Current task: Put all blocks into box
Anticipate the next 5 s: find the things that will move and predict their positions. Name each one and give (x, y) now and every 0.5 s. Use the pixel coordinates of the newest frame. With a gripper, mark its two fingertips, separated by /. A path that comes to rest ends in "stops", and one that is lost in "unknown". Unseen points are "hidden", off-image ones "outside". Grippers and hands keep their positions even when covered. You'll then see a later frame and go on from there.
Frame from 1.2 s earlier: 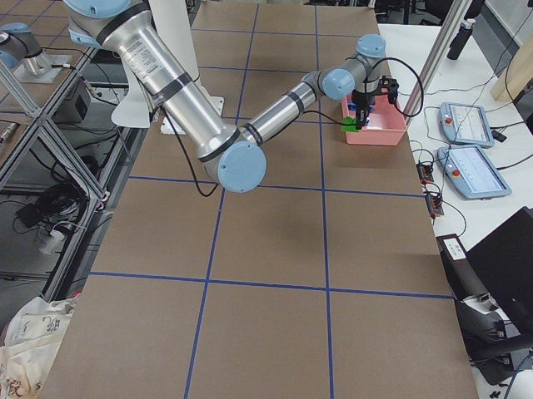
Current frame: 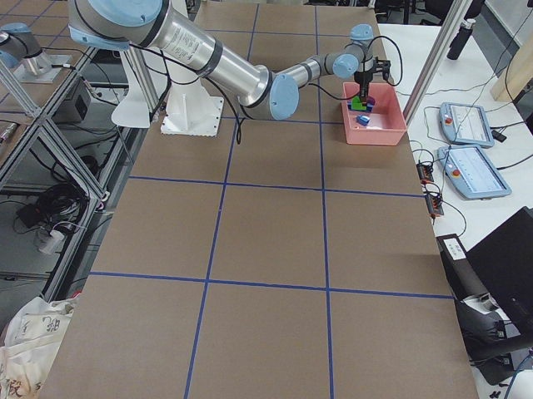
green block: (359, 103) (358, 109) (357, 114) (356, 117) hidden hidden (356, 117) stops
robot's left gripper: outside/(309, 2) outside/(309, 3) outside/(304, 3) outside outside stops
robot's right gripper: (365, 101)/(364, 106) (364, 98)/(363, 106) (364, 90)/(363, 102) (358, 107)/(361, 121) (346, 153)/(352, 172) (308, 206)/(314, 231) (261, 251)/(260, 280) (255, 259)/(251, 288) (257, 262)/(254, 292) (262, 260)/(261, 289) (263, 260)/(262, 289)

